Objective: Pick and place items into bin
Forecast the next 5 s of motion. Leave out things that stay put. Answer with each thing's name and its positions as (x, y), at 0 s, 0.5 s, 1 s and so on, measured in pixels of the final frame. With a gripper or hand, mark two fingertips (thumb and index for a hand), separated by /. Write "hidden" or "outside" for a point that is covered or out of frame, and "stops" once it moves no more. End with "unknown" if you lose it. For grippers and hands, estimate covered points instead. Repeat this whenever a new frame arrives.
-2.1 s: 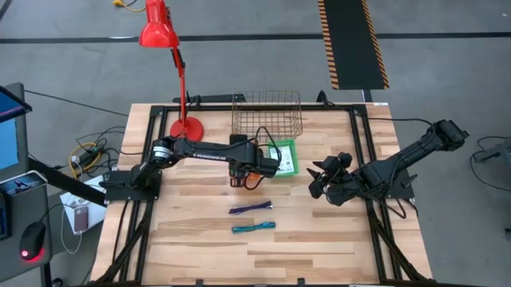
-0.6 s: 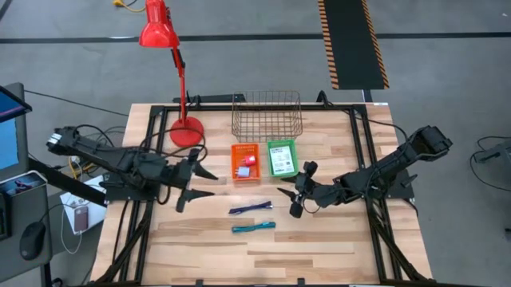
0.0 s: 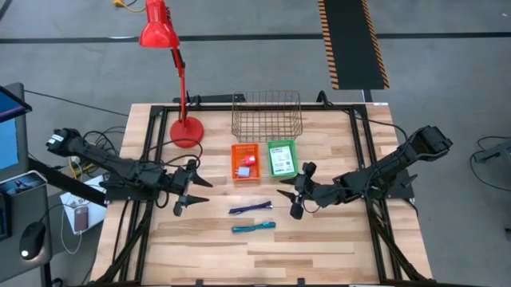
purple bundled cable: (251, 207) (251, 207) (251, 207) (250, 208) (250, 208) (252, 206) (248, 204) (247, 181) (260, 133) (270, 111) hidden
robot's right gripper: (278, 190)/(280, 182) (280, 194)/(282, 186) (276, 203)/(277, 196) (265, 211)/(265, 204) (264, 209)/(264, 202) (267, 205)/(267, 201) (263, 207)/(264, 206) (260, 188)/(260, 188) (278, 130)/(278, 129) (283, 110)/(283, 108) (279, 112)/(280, 108)

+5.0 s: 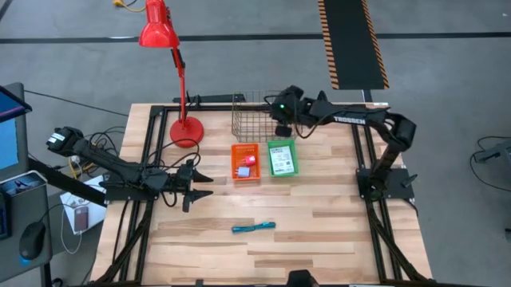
teal bundled cable: (254, 227) (254, 227) (254, 227) (254, 227) (254, 227) (254, 227) (255, 227) (254, 213) (253, 198) (257, 177) (264, 151)
robot's right gripper: (279, 112)/(280, 109) (276, 114)/(278, 109) (263, 172)/(263, 166) (251, 206)/(251, 200) (253, 219)/(252, 210) (266, 229)/(264, 218) (270, 228)/(268, 218) (268, 223)/(268, 222) (267, 213)/(267, 213) (268, 152)/(268, 152) (274, 108)/(274, 105)

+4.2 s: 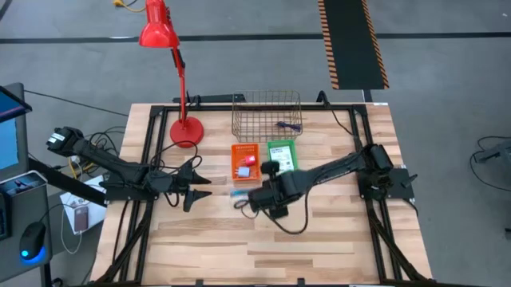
teal bundled cable: (253, 191) (261, 165) (268, 138) (274, 117) stops
hand on the right: outside outside outside outside outside outside outside (442, 127)/(438, 135) (409, 51)/(407, 58) outside outside
robot's left gripper: (212, 183)/(212, 193) (212, 183)/(212, 193) (212, 183)/(212, 193) (212, 183)/(212, 193) (212, 181)/(212, 192) (201, 187)/(196, 200) (194, 181)/(189, 193) stops
robot's right gripper: (267, 190)/(267, 190) (270, 125)/(270, 125) (275, 105)/(276, 101) (272, 110)/(272, 107) (275, 135)/(276, 131) (271, 174)/(271, 170) (262, 194)/(262, 190) (293, 177)/(293, 172) (338, 152)/(337, 148) (341, 156)/(341, 153) (341, 163)/(340, 160)

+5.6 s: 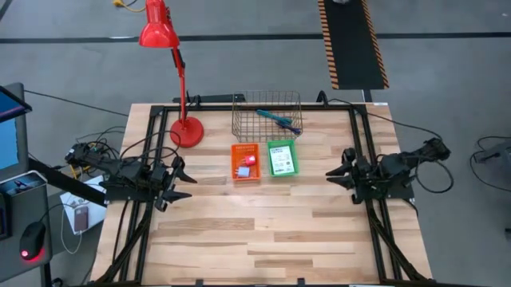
robot's right gripper: (327, 177)/(327, 174) (324, 183)/(323, 179) (325, 187)/(324, 184) stops

